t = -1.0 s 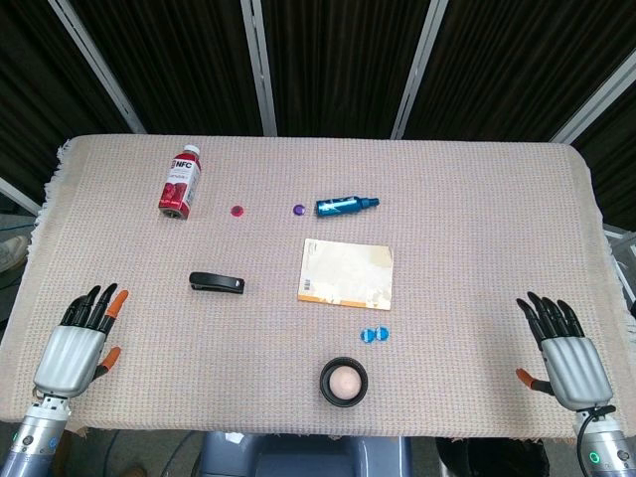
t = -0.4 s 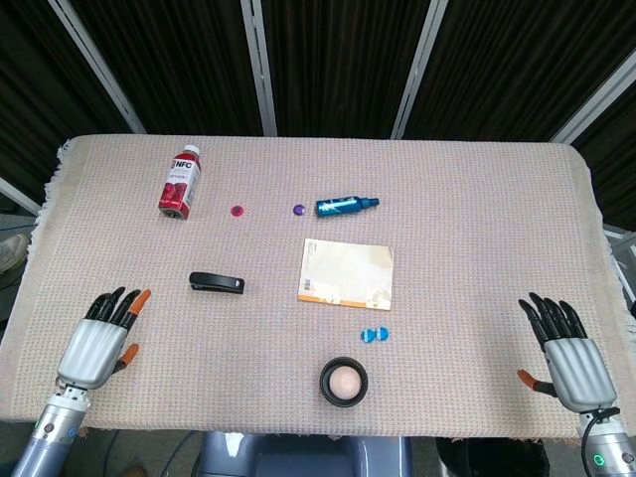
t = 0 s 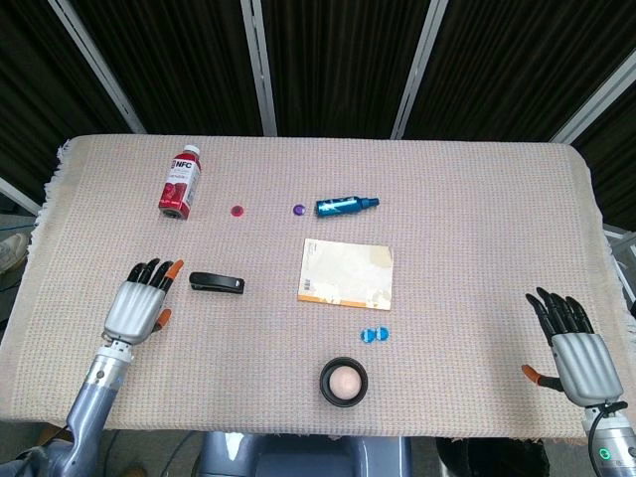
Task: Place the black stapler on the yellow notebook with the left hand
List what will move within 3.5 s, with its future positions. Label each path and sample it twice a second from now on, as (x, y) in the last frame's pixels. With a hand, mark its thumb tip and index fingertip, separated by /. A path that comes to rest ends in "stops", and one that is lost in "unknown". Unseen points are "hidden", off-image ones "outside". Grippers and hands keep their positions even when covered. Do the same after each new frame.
black stapler: (217, 283) (217, 283) (217, 283) (226, 284) (274, 265) (327, 269) (344, 272) (343, 273)
left robot hand: (168, 311)/(181, 261) (200, 291)/(214, 247) (213, 293)/(220, 266) (225, 293)/(229, 270) (274, 275)/(277, 249) (327, 278)/(334, 253) (341, 280)/(354, 251) (331, 282)/(357, 231)
right robot hand: (524, 367)/(527, 295) (526, 356)/(531, 284) (528, 356)/(536, 284) (529, 356)/(536, 284) (529, 357)/(538, 283) (539, 356)/(552, 282) (545, 357)/(560, 283) (544, 356)/(558, 282)

